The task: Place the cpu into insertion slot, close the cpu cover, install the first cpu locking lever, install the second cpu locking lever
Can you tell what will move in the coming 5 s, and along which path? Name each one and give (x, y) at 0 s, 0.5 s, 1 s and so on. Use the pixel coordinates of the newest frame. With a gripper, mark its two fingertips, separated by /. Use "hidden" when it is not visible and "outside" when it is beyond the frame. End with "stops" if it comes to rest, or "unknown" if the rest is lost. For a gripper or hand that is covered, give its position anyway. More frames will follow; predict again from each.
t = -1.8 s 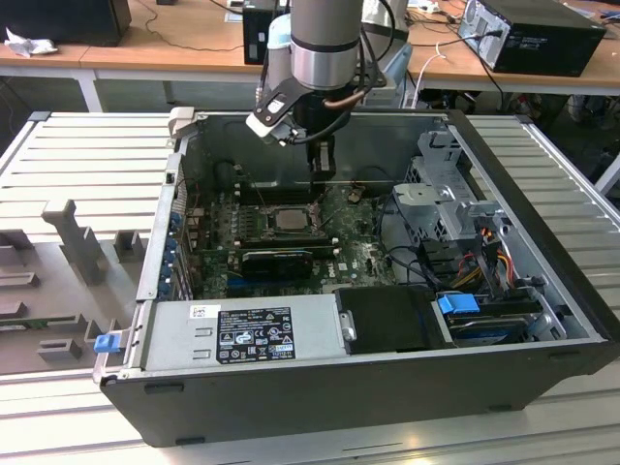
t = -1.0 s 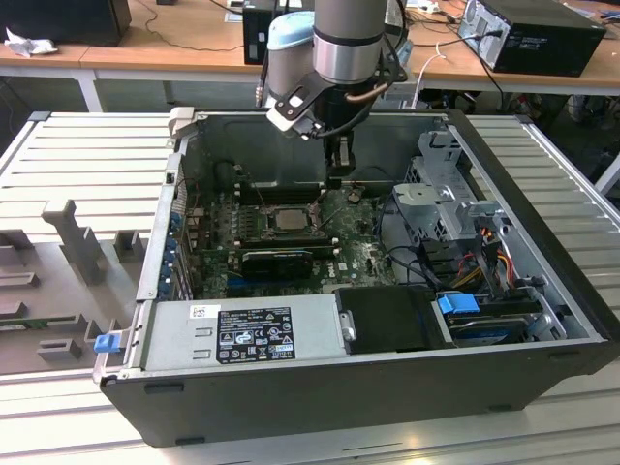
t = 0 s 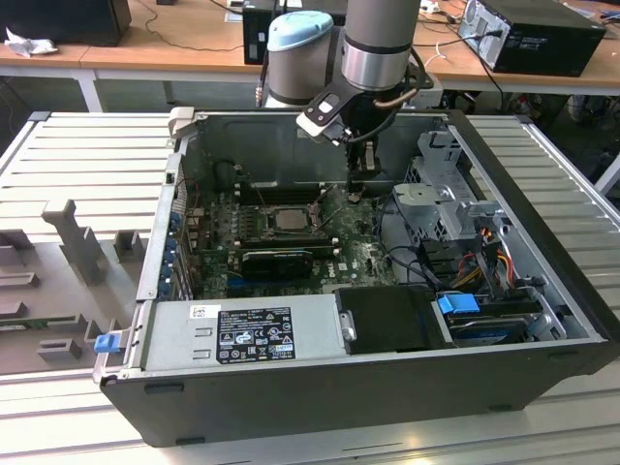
metal CPU cover: (315, 211) (315, 211) (315, 211) (314, 211) (312, 211) (307, 213) (302, 214) (297, 216) (293, 218) stops
gripper: (353, 191)/(353, 191) (353, 197)/(353, 196) (347, 199)/(347, 199) (339, 200)/(339, 200) (329, 200)/(329, 200) (312, 202)/(312, 202) (303, 208)/(303, 207) (297, 209)/(297, 209) (292, 209)/(292, 209) (291, 208)/(291, 208) (291, 199)/(291, 199)

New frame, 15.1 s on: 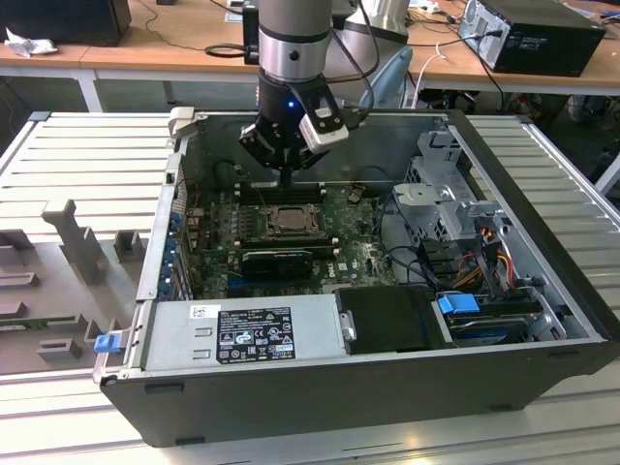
CPU locking lever: (258, 192) (258, 192) (258, 192) (258, 192) (259, 192) (260, 191) (260, 191) (261, 191) (266, 192) (272, 193) (279, 195)
gripper: (285, 188)/(285, 188) (276, 189)/(275, 189) (258, 190)/(258, 190) (253, 192)/(252, 192) (239, 193)/(238, 193) (237, 190)/(237, 190) (241, 186)/(240, 186) (249, 184)/(249, 184) (261, 184)/(261, 184) (280, 185)/(280, 185) (287, 184)/(286, 184)

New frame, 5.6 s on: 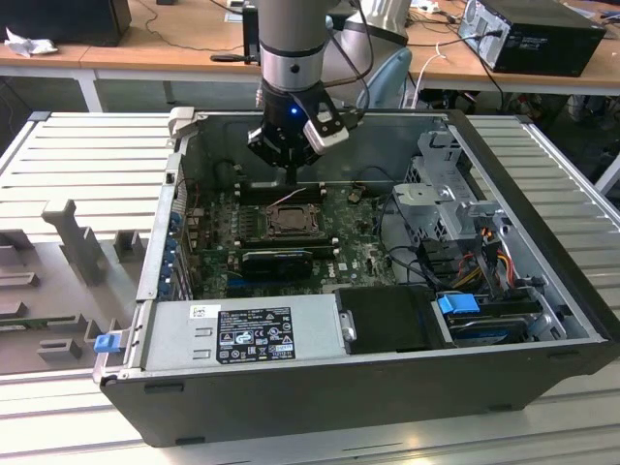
gripper: (291, 184)/(291, 184) (291, 186)/(291, 186) (291, 189)/(291, 189) (293, 191)/(293, 191) (295, 194)/(295, 194) (297, 195)/(297, 195) (297, 197)/(297, 197) (297, 199)/(297, 199) stops

